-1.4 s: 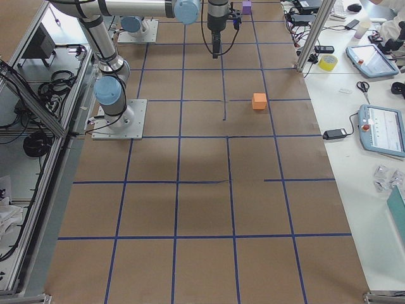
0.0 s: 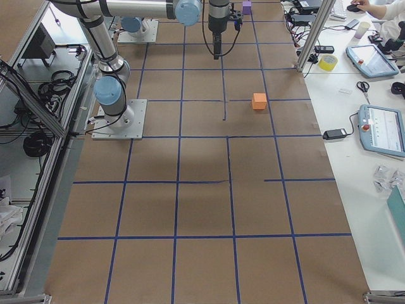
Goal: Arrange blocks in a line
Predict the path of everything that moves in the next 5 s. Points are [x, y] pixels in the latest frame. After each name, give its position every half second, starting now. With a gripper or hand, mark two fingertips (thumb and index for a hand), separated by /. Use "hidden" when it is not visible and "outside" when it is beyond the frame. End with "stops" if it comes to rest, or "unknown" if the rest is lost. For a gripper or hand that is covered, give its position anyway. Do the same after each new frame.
robot's right gripper: [216, 46]/[216, 59] [216, 47]/[216, 60] [216, 48]/[217, 61] [217, 48]/[217, 61] [217, 49]/[218, 62] [230, 58]/[231, 71] [246, 75]/[247, 88] [254, 85]/[256, 98] [257, 91]/[259, 103] [256, 95]/[258, 107] [261, 97]/[263, 105]

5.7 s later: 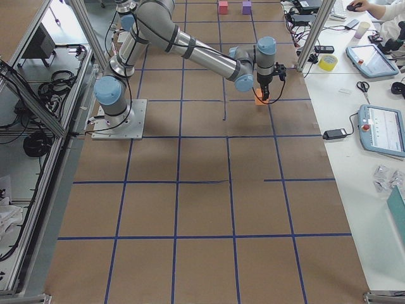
orange cube: [261, 97] [258, 83] [249, 68] [243, 60] [241, 60] stops
person's hand: [354, 9]/[348, 6] [354, 9]/[348, 6] [360, 8]/[355, 4] [366, 9]/[363, 5] [370, 13]/[366, 10] [374, 18]/[370, 15] [376, 20]/[371, 18] stops
robot's left gripper: outside outside outside outside outside outside outside outside/[227, 6] [238, 27]/[240, 35] [239, 45]/[242, 53] [237, 51]/[240, 60]
robot's right gripper: [263, 93]/[265, 101] [258, 75]/[260, 82] [247, 60]/[249, 66] [243, 57]/[245, 63] [241, 56]/[243, 62] [239, 53]/[242, 62] [242, 45]/[245, 56] [241, 41]/[243, 53] [229, 34]/[231, 46] [228, 36]/[230, 47] [228, 41]/[231, 53]

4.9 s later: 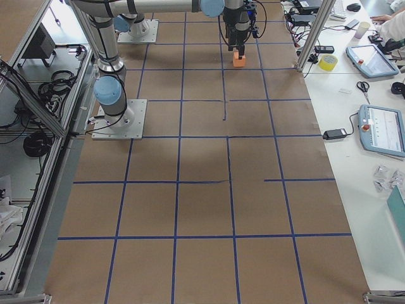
orange cube: [239, 59] [239, 59] [240, 58] [241, 50] [242, 41] hidden hidden hidden hidden hidden hidden
robot's left gripper: [238, 50]/[240, 59] [237, 54]/[239, 63] [238, 57]/[240, 63] [240, 50]/[241, 56] [243, 25]/[244, 30] [242, 7]/[242, 12] [233, 1]/[234, 5] [234, 3]/[234, 6] [234, 5]/[235, 8] stops
robot's right gripper: [228, 39]/[230, 51] [227, 41]/[229, 53] [220, 40]/[222, 52] stops

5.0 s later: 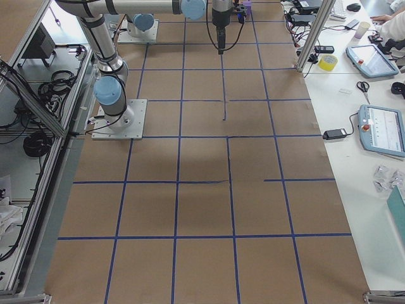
robot's left gripper: [234, 8]/[235, 11] [234, 7]/[234, 11] [234, 8]/[234, 12] [234, 9]/[234, 13] [234, 7]/[234, 13] outside/[234, 5] outside outside outside outside outside

